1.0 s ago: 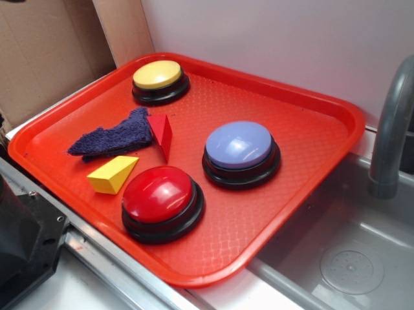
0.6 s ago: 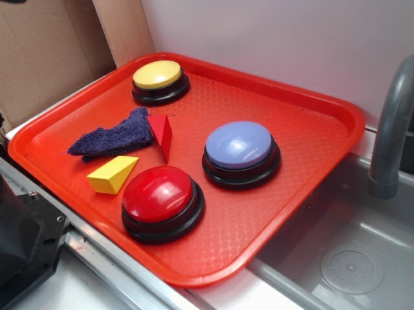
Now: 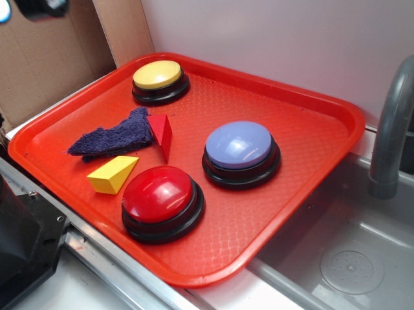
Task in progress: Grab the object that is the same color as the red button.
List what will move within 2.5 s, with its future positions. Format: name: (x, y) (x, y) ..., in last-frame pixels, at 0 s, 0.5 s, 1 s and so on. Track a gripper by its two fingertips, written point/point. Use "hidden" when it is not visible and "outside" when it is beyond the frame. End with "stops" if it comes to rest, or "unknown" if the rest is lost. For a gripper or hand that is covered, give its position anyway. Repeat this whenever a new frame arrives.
red triangular block: (160, 134) (160, 134) (160, 134) (159, 131) (152, 117) (136, 77)
robot's right gripper: (7, 23)/(53, 17) (65, 76)/(119, 62) (123, 128)/(170, 114) (145, 145)/(187, 132) (148, 133)/(175, 126) (136, 80)/(161, 77)

